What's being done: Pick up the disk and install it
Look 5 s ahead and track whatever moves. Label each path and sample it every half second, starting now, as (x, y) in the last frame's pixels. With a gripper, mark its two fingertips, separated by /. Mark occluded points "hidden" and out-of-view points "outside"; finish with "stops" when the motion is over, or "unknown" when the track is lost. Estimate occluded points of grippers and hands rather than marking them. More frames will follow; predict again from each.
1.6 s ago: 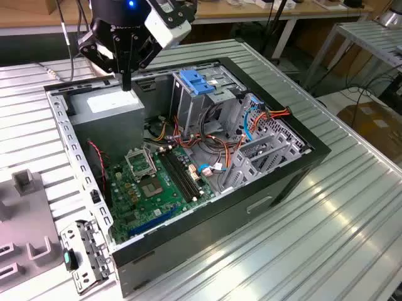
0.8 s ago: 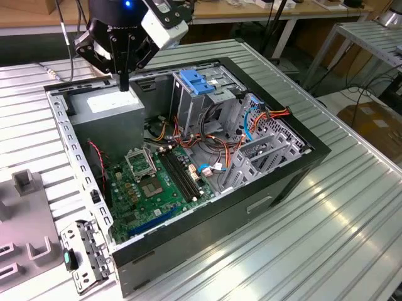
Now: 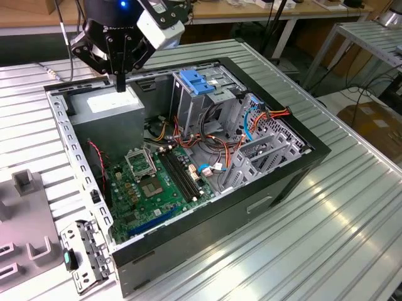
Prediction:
gripper: (121, 90)/(120, 90) (118, 91)/(118, 91) (117, 91)/(116, 91) (115, 91)/(115, 91) (113, 92)/(113, 92) (112, 92)/(111, 92) (109, 93)/(109, 93) (107, 93)/(106, 93) (105, 94)/(104, 94) (102, 94)/(102, 94) (101, 94)/(100, 94)

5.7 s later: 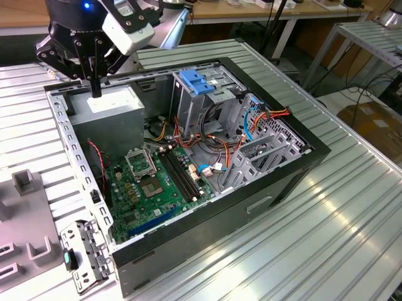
gripper: (97, 95)/(97, 95) (93, 96)/(93, 96) (88, 97)/(88, 97) (84, 98)/(83, 98) (80, 99)/(80, 99) (77, 99)/(76, 99) (72, 100)/(72, 100) (69, 101)/(69, 101) (65, 102)/(65, 102) (62, 103)/(61, 103) (58, 104)/(58, 104)

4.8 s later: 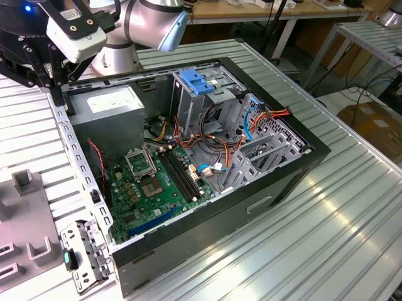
gripper: (59, 103)/(59, 103) (56, 104)/(56, 104) (52, 105)/(52, 105) (48, 106)/(48, 106) (43, 107)/(43, 107) (40, 108)/(39, 108) (35, 109)/(35, 109) (31, 110)/(30, 110) (26, 111)/(25, 111) (21, 112)/(20, 112) (16, 113)/(15, 113)

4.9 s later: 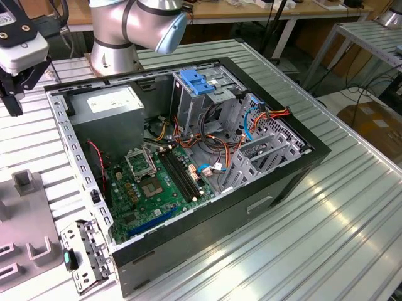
gripper: (17, 113)/(16, 113) (8, 115)/(7, 115) outside outside outside outside outside outside outside outside outside

